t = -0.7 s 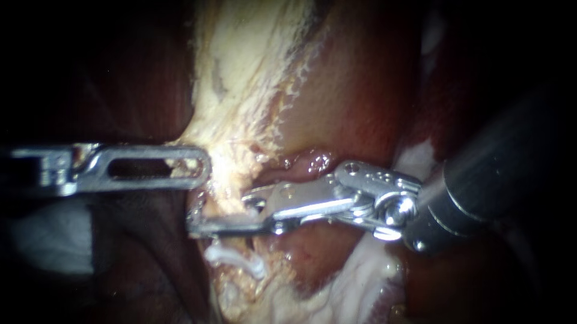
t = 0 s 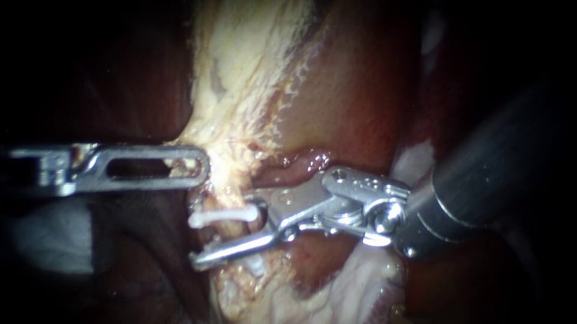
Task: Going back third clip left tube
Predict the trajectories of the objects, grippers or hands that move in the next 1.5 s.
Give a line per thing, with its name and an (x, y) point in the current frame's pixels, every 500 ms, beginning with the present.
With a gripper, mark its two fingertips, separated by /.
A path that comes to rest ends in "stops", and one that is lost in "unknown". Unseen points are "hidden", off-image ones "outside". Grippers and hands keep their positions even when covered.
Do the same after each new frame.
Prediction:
right gripper: (193, 203)/(195, 265) (234, 197)/(246, 265) (301, 183)/(315, 255) (371, 166)/(386, 242)

